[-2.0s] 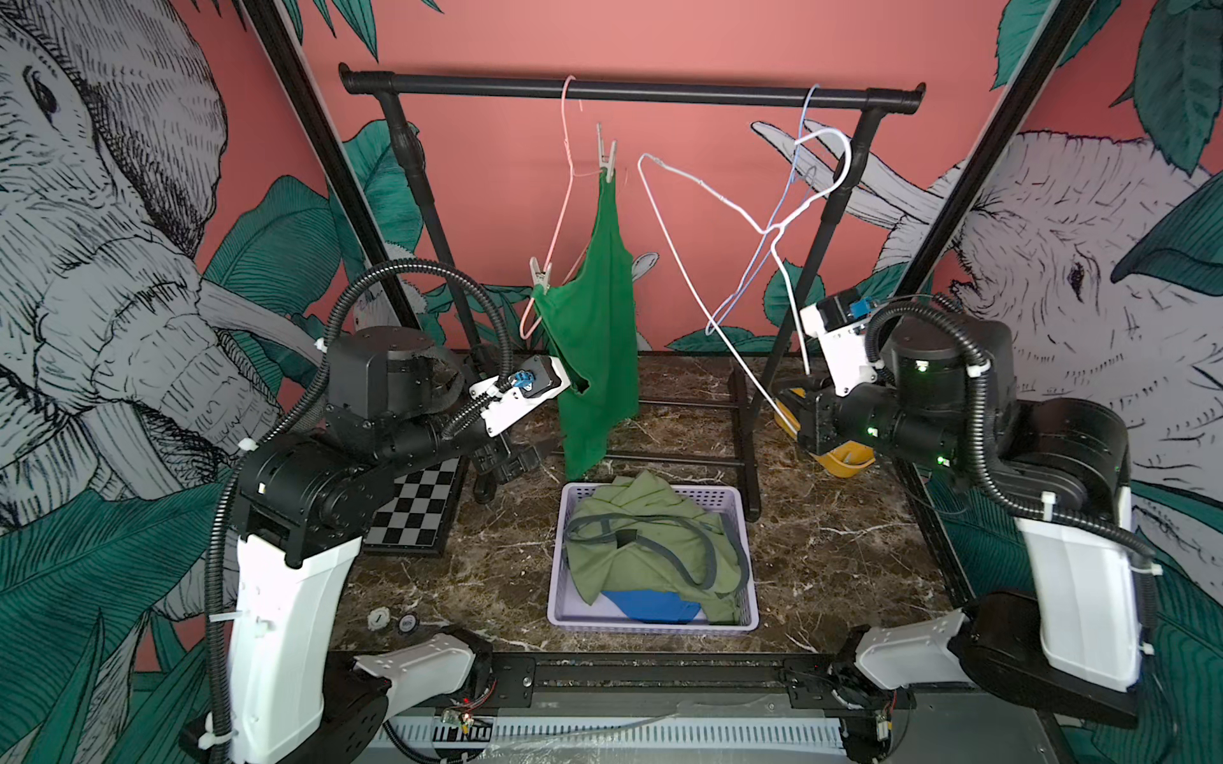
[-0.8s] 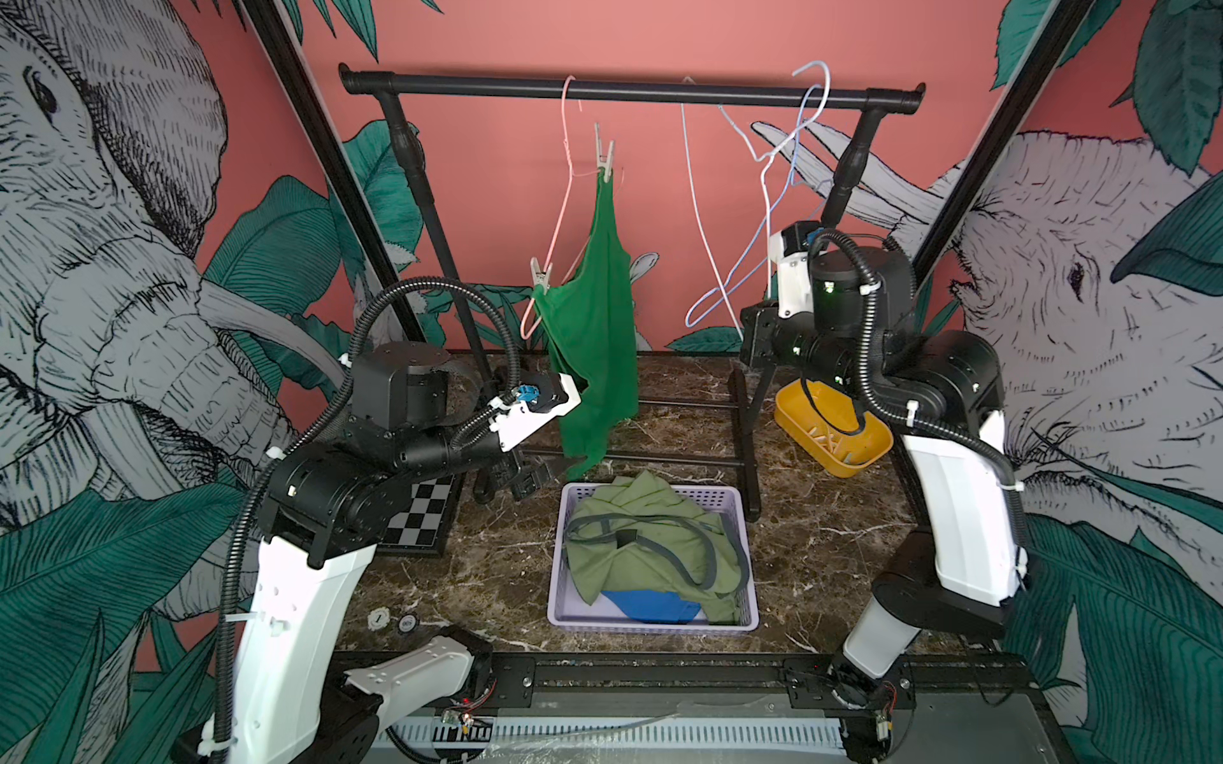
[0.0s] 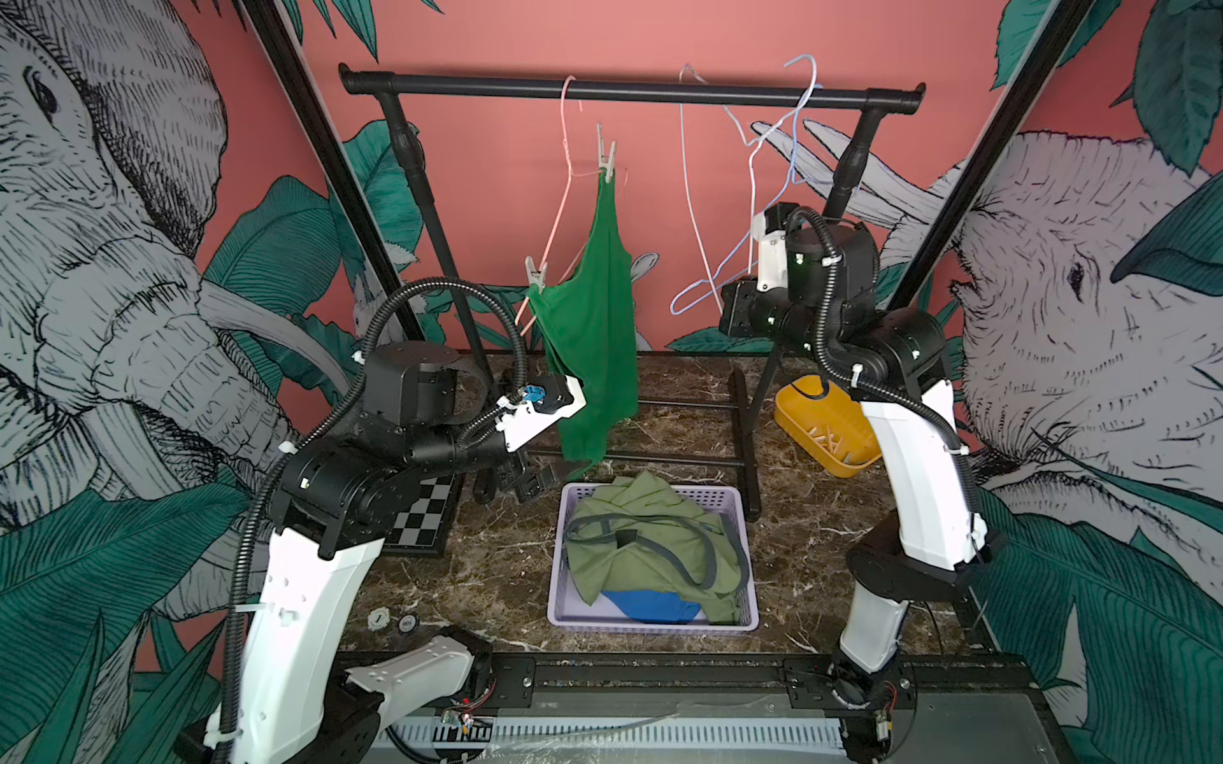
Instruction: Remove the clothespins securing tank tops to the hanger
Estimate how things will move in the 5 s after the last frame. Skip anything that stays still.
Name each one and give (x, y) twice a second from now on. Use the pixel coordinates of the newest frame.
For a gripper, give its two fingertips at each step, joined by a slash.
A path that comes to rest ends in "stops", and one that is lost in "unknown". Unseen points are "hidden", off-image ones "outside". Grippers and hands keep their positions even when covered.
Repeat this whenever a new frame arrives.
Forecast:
white wire hanger: (732, 180) (718, 184) (709, 188) (703, 193) (703, 193) (696, 202) (701, 212) (743, 207) (705, 212) (713, 213) (736, 220)
light blue wire hanger: (753, 214) (747, 205) (741, 202) (736, 202) (736, 205) (730, 203) (733, 209) (761, 218) stops
left gripper: (590, 399)/(589, 462) (595, 396)/(594, 462) (597, 395)/(597, 462) (598, 395)/(598, 462) (598, 395)/(598, 462) (598, 397)/(598, 465) (598, 400)/(600, 468) (598, 402)/(602, 471) (585, 398)/(593, 463) (527, 357)/(547, 409) (507, 342)/(527, 388)
right gripper: (720, 288)/(720, 300) (710, 287)/(710, 298) (704, 289)/(704, 299) (699, 292)/(699, 302) (698, 292)/(698, 301) (688, 295)/(697, 322) (696, 297)/(722, 340) (725, 286)/(763, 339) (697, 285)/(737, 337) (628, 296)/(666, 343) (568, 323)/(600, 371)

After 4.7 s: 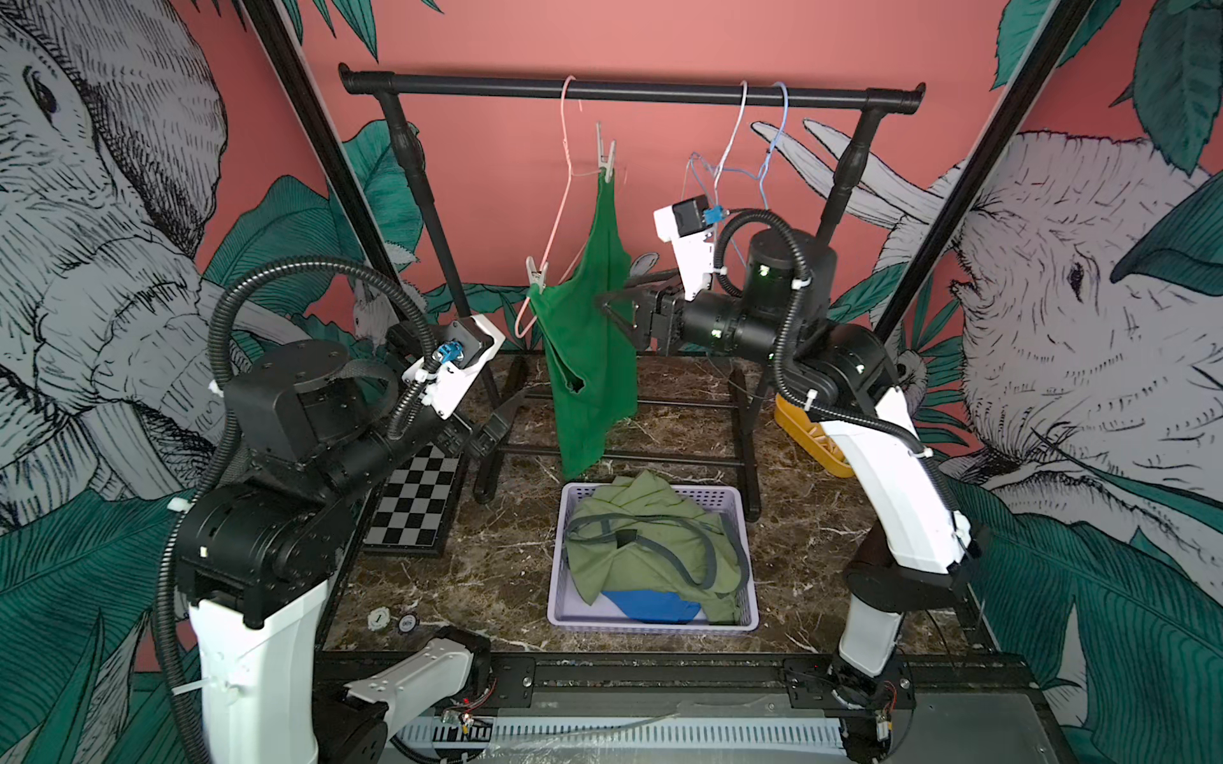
white wire hanger: (717, 214) (749, 223) (736, 220) (725, 220) (741, 210) (726, 214) (732, 215) stops
pink wire hanger: (568, 214) (568, 214) (568, 214) (572, 216) (583, 214) (589, 214) (591, 215) (585, 214) (576, 207) (568, 198) (561, 189)
white clothespin: (537, 275) (539, 275) (537, 275) (548, 277) (594, 273) (633, 269) (636, 268) (631, 268) (627, 258) (621, 240) (616, 221)
pale grey clothespin: (606, 157) (606, 157) (604, 157) (601, 155) (581, 151) (548, 155) (548, 155) (539, 155) (523, 155) (510, 152) (498, 148)
left gripper: (504, 340)/(529, 388) (508, 344)/(526, 388) (504, 395)/(512, 443) (508, 397)/(515, 443) (512, 395)/(518, 443) (520, 392)/(529, 443) (529, 387)/(536, 440) (534, 382)/(542, 439) stops
right gripper: (600, 300)/(638, 346) (547, 338)/(575, 388) (506, 309)/(533, 369) (525, 332)/(536, 364) (579, 317)/(585, 336) (608, 304)/(611, 313) (624, 298)/(626, 307) (618, 299)/(620, 309) (614, 291)/(616, 301) (612, 275)/(614, 285) (610, 259)/(612, 268)

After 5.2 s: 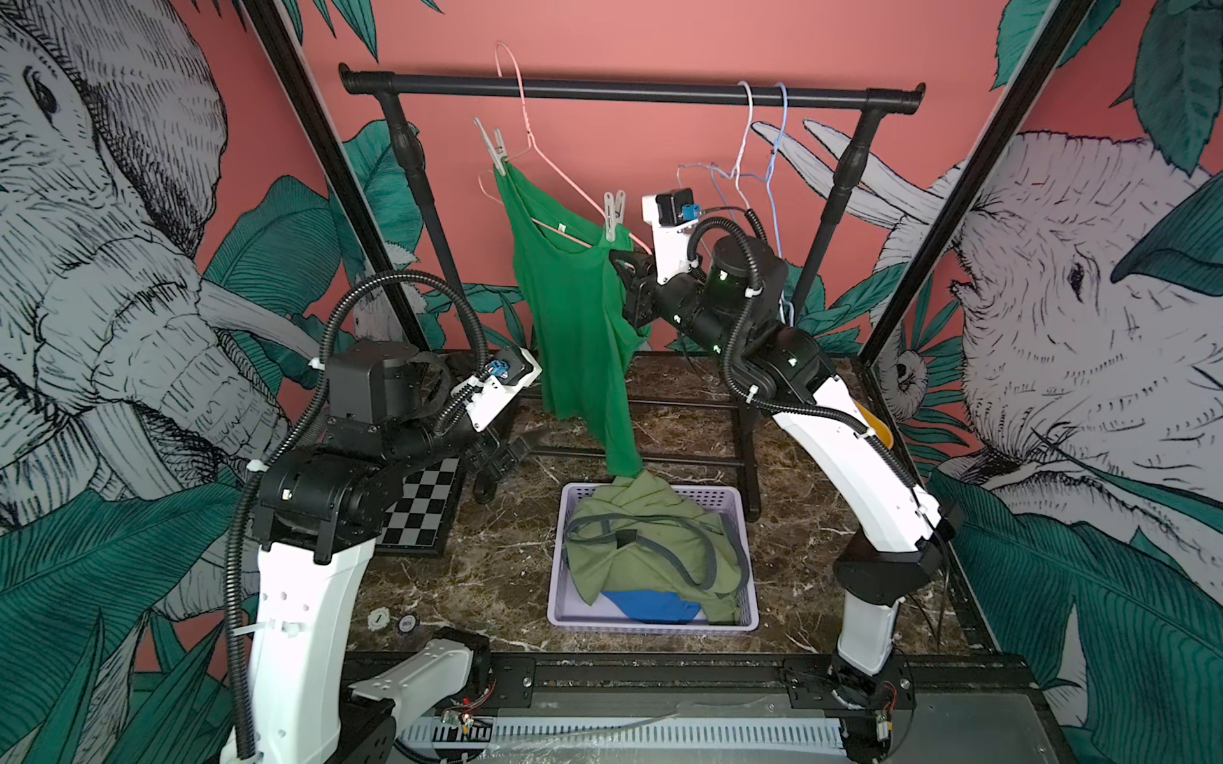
pink wire hanger: (558, 185) (559, 162) (560, 176) (585, 138) (595, 142) (606, 146) (637, 182) (664, 261) (657, 342) (639, 380) (624, 389)
green tank top: (577, 315) (577, 306) (579, 313) (600, 292) (608, 300) (616, 308) (644, 347) (665, 406) (666, 456) (658, 479) (647, 484)
white clothespin: (613, 214) (619, 190) (617, 199) (654, 168) (675, 172) (697, 175) (750, 215) (777, 288) (757, 358) (735, 391) (720, 397)
pale grey clothespin: (493, 147) (493, 133) (493, 151) (508, 120) (506, 119) (503, 117) (521, 154) (547, 232) (548, 319) (534, 365) (521, 379)
left gripper: (537, 376)/(543, 435) (538, 372)/(544, 433) (543, 384)/(543, 449) (526, 397)/(541, 472) (526, 395)/(542, 471) (527, 392)/(542, 470) (517, 388)/(536, 487) (515, 357)/(543, 467) (532, 319)/(566, 419) (562, 309)/(585, 389) (586, 339)/(595, 374)
right gripper: (610, 252)/(611, 262) (613, 231)/(615, 241) (615, 239)/(617, 248) (646, 216)/(648, 225) (667, 221)/(669, 231) (688, 226)/(690, 236) (738, 269)/(740, 279) (766, 339)/(768, 349) (754, 403)/(756, 411) (733, 432)/(735, 440) (719, 437)/(721, 445)

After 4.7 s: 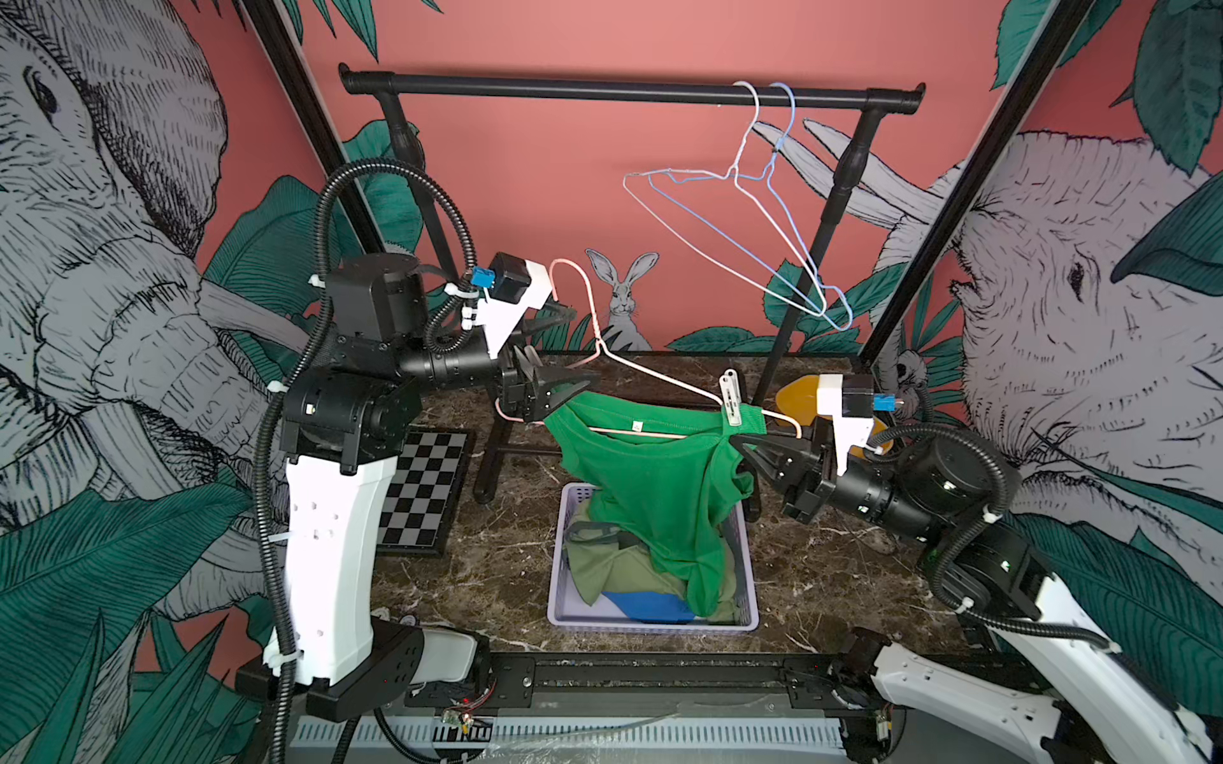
pink wire hanger: (634, 386) (617, 392) (614, 388) (602, 386) (602, 416) (598, 426) (598, 430) (598, 432) (598, 432) (599, 429) (600, 422)
green tank top: (655, 483) (642, 485) (640, 482) (634, 483) (634, 499) stops
white clothespin: (730, 397) (713, 397) (708, 397) (697, 397) (696, 434) (694, 449) (692, 456) (691, 458) (691, 458) (709, 456) (752, 455)
pale grey clothespin: (529, 374) (516, 382) (521, 377) (514, 380) (518, 411) (524, 418) (524, 420) (524, 420) (524, 420) (523, 417) (517, 409)
left gripper: (575, 311)/(590, 384) (592, 357)/(598, 367) (602, 344)/(603, 352) (602, 344)/(602, 351) (602, 376)/(602, 384) (602, 388)/(602, 395) (602, 390)/(602, 397) (602, 392)/(602, 399) (603, 392)/(603, 400) stops
right gripper: (728, 437)/(730, 445) (713, 437)/(715, 445) (710, 434)/(712, 442) (728, 424)/(715, 451) (749, 397)/(736, 441) (709, 411)/(694, 445) (694, 424)/(686, 451) (687, 441)/(685, 451) (689, 439)/(688, 448) (708, 435)/(709, 445) (750, 434)/(752, 443)

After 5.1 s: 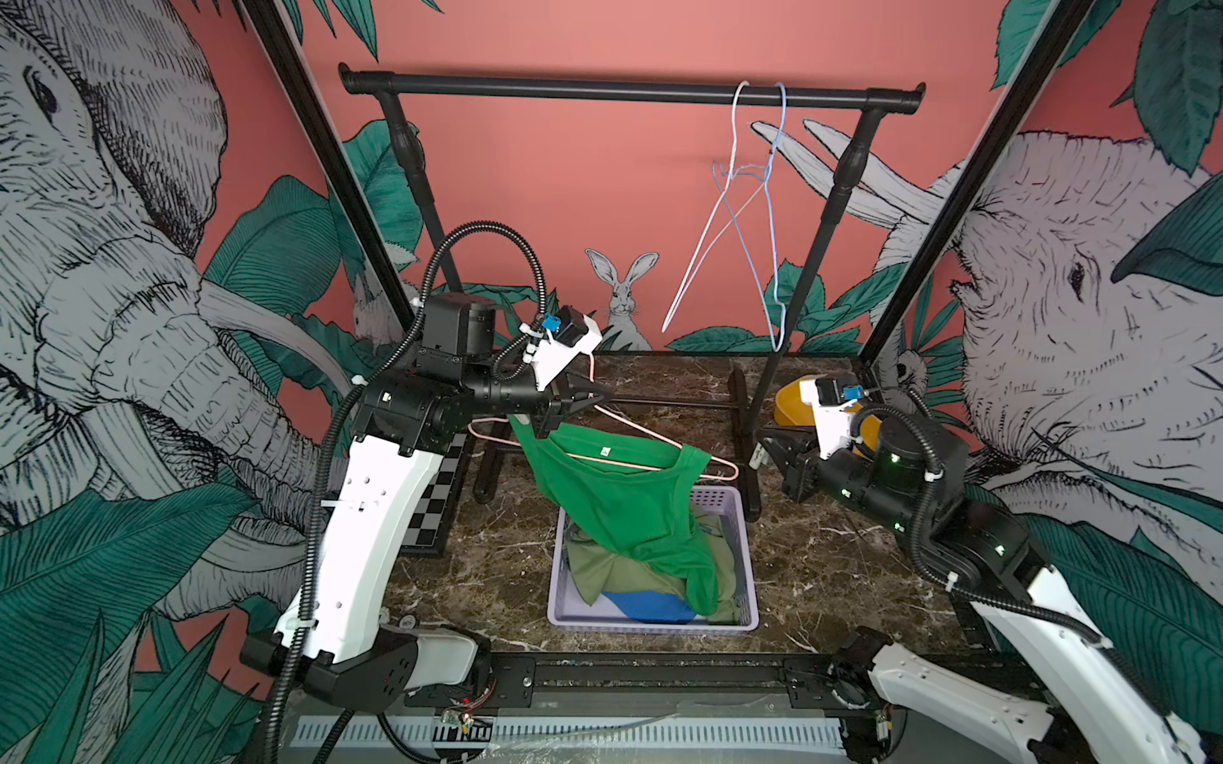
pink wire hanger: (600, 420) (603, 419) (608, 421) (612, 425) (616, 428) (618, 429) (619, 430) (616, 435) (618, 442) (625, 447) (632, 447)
white clothespin: (761, 455) (807, 435) (832, 410) (833, 419) (834, 440) (836, 446) (837, 449) hidden hidden hidden hidden
pale grey clothespin: (516, 407) (519, 405) (525, 407) (530, 407) (534, 409) (537, 410) (539, 411) (537, 414) (540, 419) (547, 422) (552, 420)
left gripper: (613, 390)/(613, 397) (617, 386)/(617, 394) (620, 386)/(620, 394) (623, 388)/(623, 395) (626, 388)/(626, 396) (629, 389)/(629, 397) (631, 390)/(631, 397) (629, 398)/(629, 405) stops
right gripper: (759, 434)/(761, 443) (803, 426)/(804, 437) (832, 400)/(828, 410) (836, 406)/(829, 418) (841, 418)/(829, 437) (853, 415)/(837, 437) (845, 426)/(834, 455) (770, 425)/(768, 456) (697, 421)/(691, 450) (634, 417)/(627, 448) (628, 419)/(628, 432)

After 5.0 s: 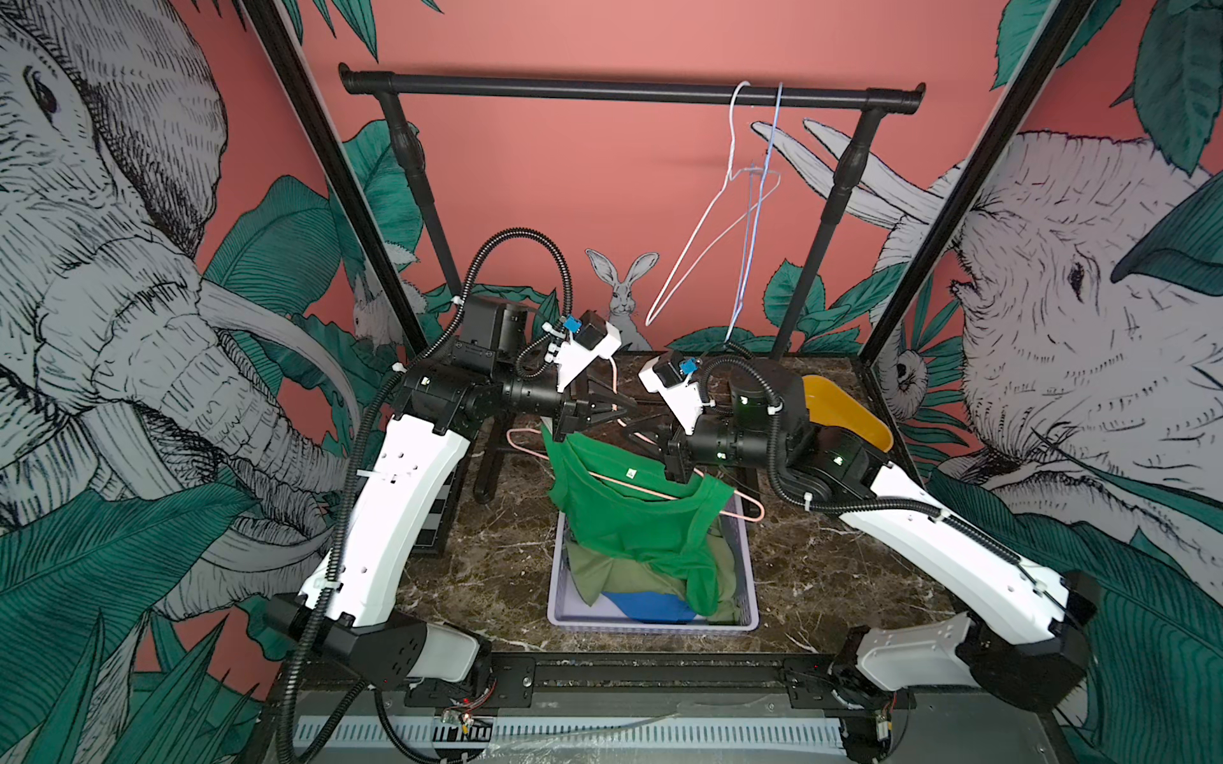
pink wire hanger: (631, 447) (648, 447) (673, 448) (686, 462) (684, 464) (681, 462) (677, 456) (664, 487) (648, 510) (644, 525) (644, 523)
green tank top: (642, 512) (650, 512) (661, 506) (669, 512) (669, 514) (669, 514) (669, 512) (667, 535) (660, 544) stops
pale grey clothespin: (550, 420) (581, 416) (592, 407) (592, 427) (588, 433) (587, 435) (582, 428) (581, 426) (592, 424) (602, 418) (608, 414)
left gripper: (636, 401)/(636, 411) (634, 384)/(633, 430) (598, 395)/(603, 446) (588, 403)/(595, 449) (593, 413)/(597, 447) (597, 425)/(600, 441) (594, 419)/(594, 429) (592, 415)/(592, 424) (604, 410)/(604, 420) (614, 403)/(614, 412) (619, 397)/(619, 407)
right gripper: (627, 418)/(627, 432) (646, 426)/(646, 435) (676, 427)/(676, 437) (686, 443)/(686, 452) (682, 445)/(682, 455) (681, 445)/(681, 455) (677, 442)/(677, 452) (661, 469)/(661, 478) (645, 486)/(648, 497) (647, 485)/(651, 500) (654, 460)/(657, 481)

